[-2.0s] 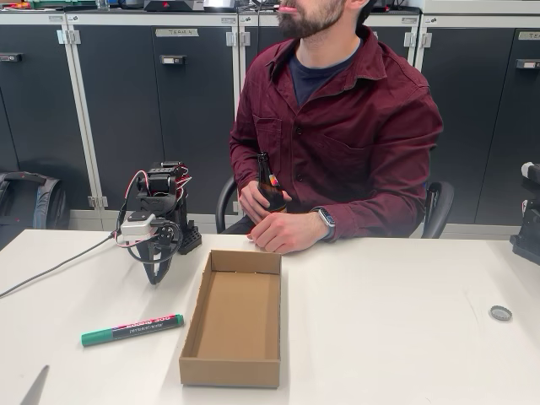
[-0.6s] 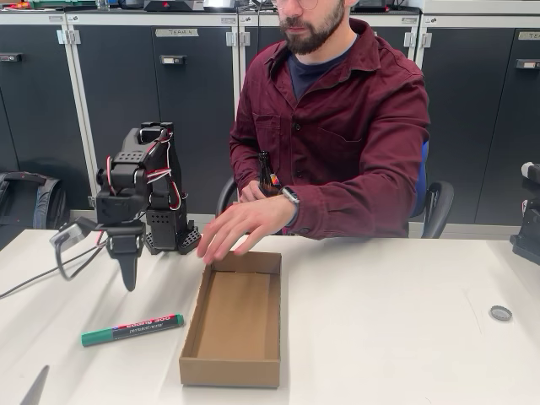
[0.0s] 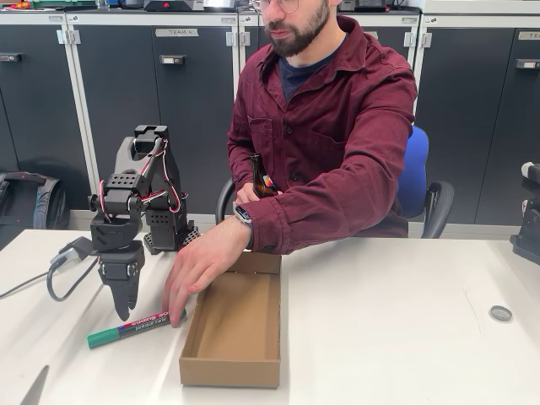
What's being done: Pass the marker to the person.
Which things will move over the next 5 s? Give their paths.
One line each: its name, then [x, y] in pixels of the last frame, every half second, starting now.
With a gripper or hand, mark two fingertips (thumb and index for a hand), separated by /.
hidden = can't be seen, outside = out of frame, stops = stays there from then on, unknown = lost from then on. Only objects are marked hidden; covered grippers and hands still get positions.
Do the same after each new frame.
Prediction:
green-capped marker: [137, 328] [141, 328] [142, 329] [143, 330] [145, 332] [143, 334] [142, 333] [142, 333] [133, 342] [119, 356] [115, 359]
hand on the left: [282, 196]/[262, 205] [282, 196]/[262, 205] [283, 196]/[263, 205] [284, 196]/[264, 205] [285, 197]/[265, 205] [288, 198]/[269, 205] [288, 198]/[269, 205] [287, 198]/[266, 204] [287, 199]/[265, 204] [289, 200]/[267, 206] [293, 202]/[270, 209]
hand on the right: [178, 293]/[165, 313] [179, 289]/[165, 305] [175, 279]/[162, 306] [171, 268]/[159, 306] [196, 230]/[185, 267] [265, 194]/[252, 227] [270, 188]/[257, 207] [221, 211]/[211, 246] [198, 220]/[192, 269] [239, 188]/[230, 206] [286, 141]/[265, 149]
gripper: [129, 312]/[123, 320] [135, 316]/[130, 327] [144, 311]/[149, 320] [143, 296]/[154, 301] [144, 303]/[156, 307] [144, 299]/[156, 303] [127, 309]/[139, 313] [146, 304]/[159, 308] [149, 312]/[163, 316] [153, 318]/[165, 322] [138, 322]/[151, 326]

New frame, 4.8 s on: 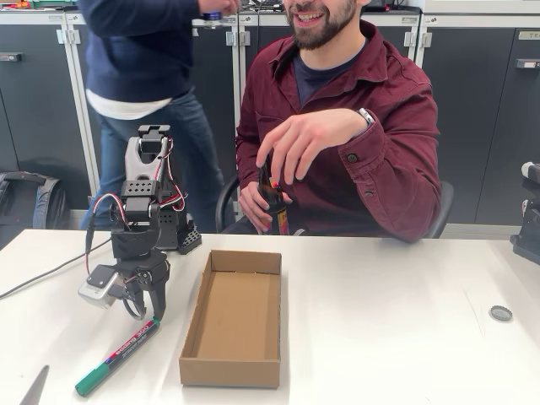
green-capped marker: [117, 357] [111, 363] [111, 363] [111, 363] [111, 363] [111, 363] [111, 363] [111, 363] [107, 362] [118, 335] [145, 305]
brown glass bottle: [273, 202] [276, 203] [276, 204] [280, 208] [283, 210] [279, 207] [277, 204] stops
hand on the left: [292, 201]/[268, 208] [295, 204]/[273, 211] [296, 208]/[272, 213] [300, 210]/[277, 217] [302, 213]/[281, 219] [299, 210]/[276, 215] [296, 208]/[272, 212] stops
hand on the right: [273, 169]/[258, 165] [305, 99]/[275, 125] [289, 87]/[310, 36] [321, 74]/[326, 64] [310, 74]/[311, 80] [306, 71]/[309, 84] [304, 67]/[309, 86] [312, 63]/[323, 84] [353, 108]/[302, 124] [362, 154]/[281, 161] [340, 186]/[261, 196]
gripper: [144, 319]/[157, 323] [155, 314]/[169, 318] [140, 317]/[154, 321] [139, 320]/[152, 323] [127, 326]/[140, 330] [118, 333]/[130, 337] [127, 341]/[139, 345] [130, 343]/[142, 347] [126, 348]/[136, 352] [132, 335]/[137, 336] [158, 286]/[166, 285]

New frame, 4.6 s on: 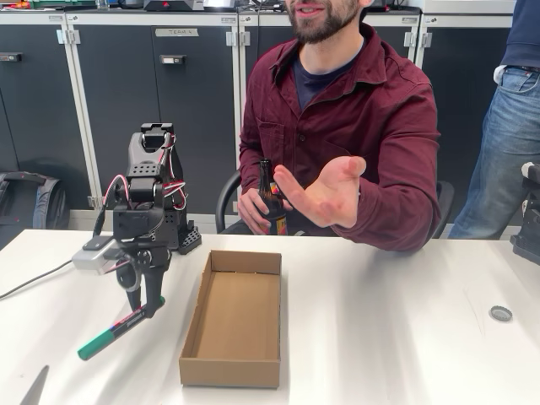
green-capped marker: [121, 328] [152, 299] [183, 270] [213, 240] [225, 250] [231, 258] [234, 263] [255, 264] [277, 264] [297, 264] [343, 191]
hand on the right: [362, 163]/[278, 168] [335, 192]/[257, 203] [308, 221]/[237, 239] [281, 250]/[217, 274] [284, 239]/[215, 261] [281, 233]/[214, 255] [273, 234]/[215, 258] [282, 238]/[225, 257] [291, 242]/[236, 255] [302, 243]/[248, 251] [337, 166]/[333, 175]
gripper: [138, 323]/[145, 324] [164, 279]/[172, 278] [189, 263]/[198, 261] [213, 249]/[220, 247] [228, 256]/[236, 252] [237, 262]/[245, 258] [238, 265]/[245, 261] [233, 267]/[248, 258] [233, 266]/[262, 249] stops

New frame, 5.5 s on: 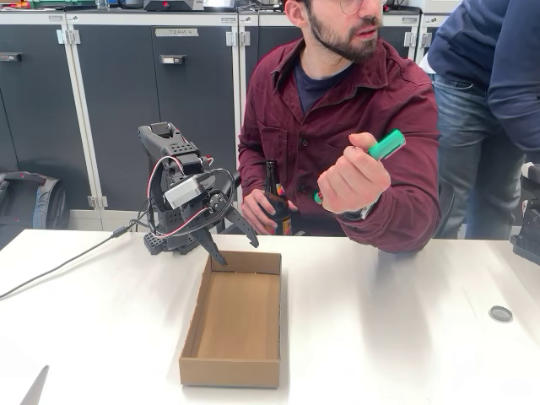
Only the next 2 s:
green-capped marker: [359, 167] [357, 165] [354, 162] [354, 158] [359, 153]
hand on the right: [352, 138]/[346, 151] [348, 136]/[343, 148] [345, 135]/[339, 146] [342, 130]/[338, 143] [347, 124]/[343, 137]

